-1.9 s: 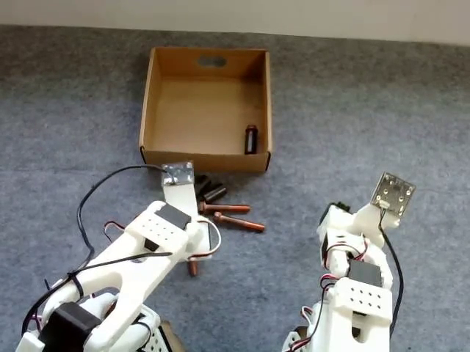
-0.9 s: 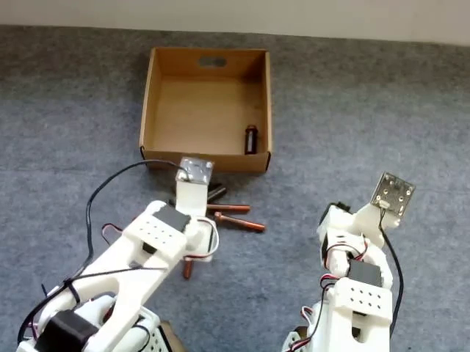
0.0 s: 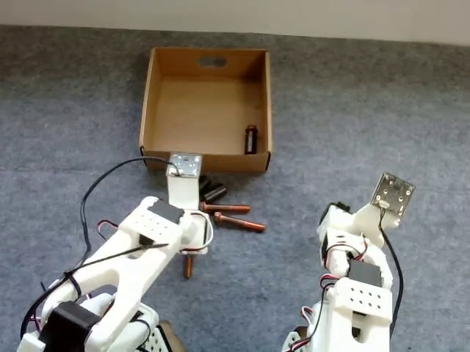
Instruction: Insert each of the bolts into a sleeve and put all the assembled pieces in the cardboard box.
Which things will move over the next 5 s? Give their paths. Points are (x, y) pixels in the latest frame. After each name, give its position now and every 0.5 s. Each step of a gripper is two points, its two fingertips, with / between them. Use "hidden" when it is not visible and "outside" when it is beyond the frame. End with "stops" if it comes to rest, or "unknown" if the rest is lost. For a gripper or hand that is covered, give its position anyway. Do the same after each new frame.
copper bolt: (190, 254) (191, 254) (191, 254) (191, 254) (191, 254) (189, 236) (188, 218) (184, 199) (188, 198) (183, 194) (175, 167)
black sleeve: (338, 211) (338, 211) (338, 211) (338, 211) (338, 211) (338, 211) (338, 211) (338, 211) (318, 205) (285, 197) (264, 195)
left gripper: (177, 242)/(196, 243) (176, 241)/(195, 242) (180, 240)/(196, 241) (184, 239)/(196, 240) (187, 238)/(196, 239) (185, 223)/(195, 223) (182, 207)/(193, 207) (176, 190)/(191, 188) (179, 189)/(196, 186) (174, 181)/(190, 182) (165, 155)/(182, 156)
right gripper: (330, 205)/(347, 209) (330, 205)/(347, 209) (330, 205)/(347, 209) (330, 205)/(347, 209) (330, 205)/(347, 209) (330, 205)/(347, 209) (330, 205)/(347, 209) (330, 205)/(347, 209) (309, 200)/(326, 203) (274, 194)/(293, 193) (254, 193)/(272, 190)

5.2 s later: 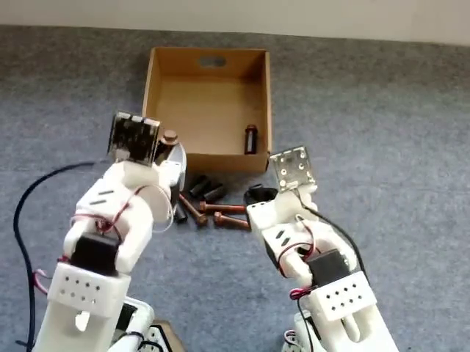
copper bolt: (172, 154) (203, 147) (234, 141) (254, 139) (267, 142) (265, 145) (263, 150) (262, 158) (261, 163) (261, 167) (263, 169)
black sleeve: (257, 194) (258, 188) (259, 181) hidden hidden hidden hidden hidden hidden (264, 180) (266, 179)
left gripper: (162, 143)/(178, 144) (195, 133)/(212, 136) (227, 123)/(246, 128) (248, 120)/(267, 125) (261, 121)/(281, 127) (259, 126)/(278, 131) (257, 132)/(276, 137) (255, 140)/(274, 146) (254, 146)/(273, 152) (252, 151)/(273, 158) (249, 155)/(268, 162)
right gripper: (248, 194)/(265, 189) (249, 186)/(267, 181) (250, 179)/(268, 172) (251, 176)/(269, 169) (252, 176)/(270, 169) (254, 175)/(272, 168) (257, 174)/(275, 167) stops

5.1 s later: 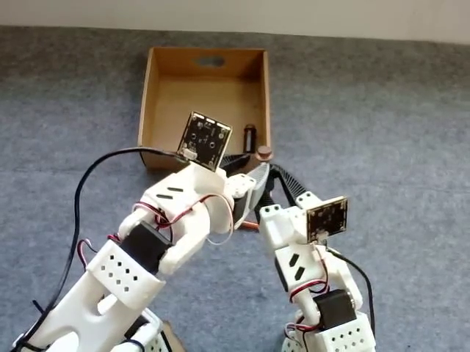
copper bolt: (264, 169) (267, 172) (266, 177) (268, 177) (267, 180) (276, 186) (288, 152) (266, 106) (245, 100) (234, 105) hidden
black sleeve: (266, 179) (268, 177) (267, 178) (268, 178) (267, 181) (275, 186) (287, 151) (266, 103) (245, 98) (234, 103) hidden
left gripper: (248, 156)/(267, 163) (246, 157)/(265, 165) (241, 164)/(259, 172) (206, 162)/(225, 171) (142, 175)/(163, 178) (134, 206)/(155, 210) (143, 219)/(163, 224) (145, 220)/(165, 224) stops
right gripper: (258, 171)/(275, 165) (260, 169)/(278, 164) (258, 172)/(276, 166) (258, 171)/(278, 166) (257, 175)/(278, 170) (264, 178)/(284, 173) (275, 147)/(297, 144) (257, 101)/(275, 99) (237, 97)/(254, 95) (224, 111)/(241, 108) (222, 125)/(239, 122)

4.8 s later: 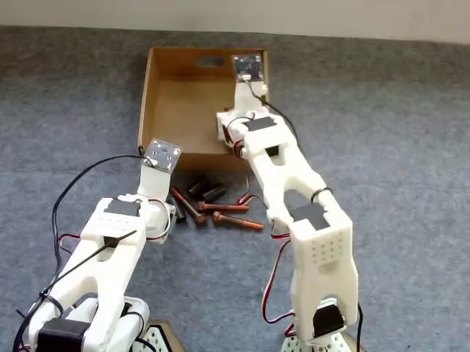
left gripper: (147, 221)/(167, 225) (147, 221)/(167, 225) (147, 221)/(167, 225) (147, 221)/(167, 225) (142, 220)/(162, 224) (137, 220)/(157, 224) (124, 219)/(143, 220) (74, 212)/(92, 204) (64, 211)/(81, 201) stops
right gripper: (222, 125)/(238, 122) (221, 123)/(240, 120) (221, 121)/(241, 118) (220, 120)/(243, 116) (225, 148)/(247, 143) (229, 177)/(250, 170) (225, 202)/(245, 194) (185, 215)/(204, 204) (168, 217)/(186, 206) stops

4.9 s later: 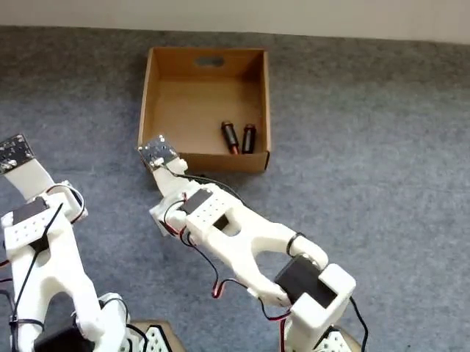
right gripper: (167, 216)/(184, 205) (169, 215)/(184, 207) (212, 181)/(228, 175) (296, 220)/(312, 219) (294, 236)/(310, 234) (296, 236)/(312, 233) (297, 235)/(313, 232) (296, 235)/(314, 231) (296, 235)/(315, 231) (294, 239)/(314, 235) (295, 240)/(313, 236)

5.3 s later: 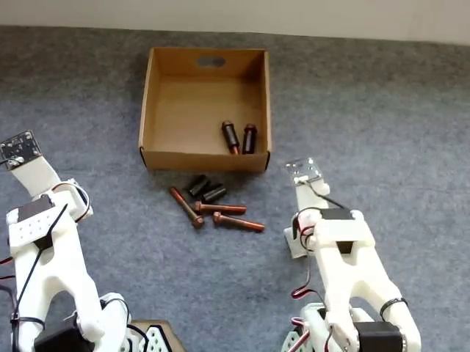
black sleeve: hidden (308, 210) (304, 217) (303, 220) stops
copper bolt: (187, 207) (187, 207) (187, 207) (187, 207) (187, 207) (186, 208) (179, 215) (171, 224) (164, 238) (164, 249) hidden
left gripper: (69, 210)/(87, 199) (105, 210)/(125, 209) (144, 208)/(160, 220) (161, 199)/(173, 216) (171, 192)/(180, 210) (178, 197)/(182, 215) (177, 209)/(179, 221) (169, 220)/(170, 230) (163, 234)/(165, 243) (169, 244)/(170, 253) (170, 243)/(173, 253)
right gripper: (296, 239)/(312, 235) (299, 216)/(316, 213) (296, 217)/(313, 215) (295, 220)/(312, 219) stops

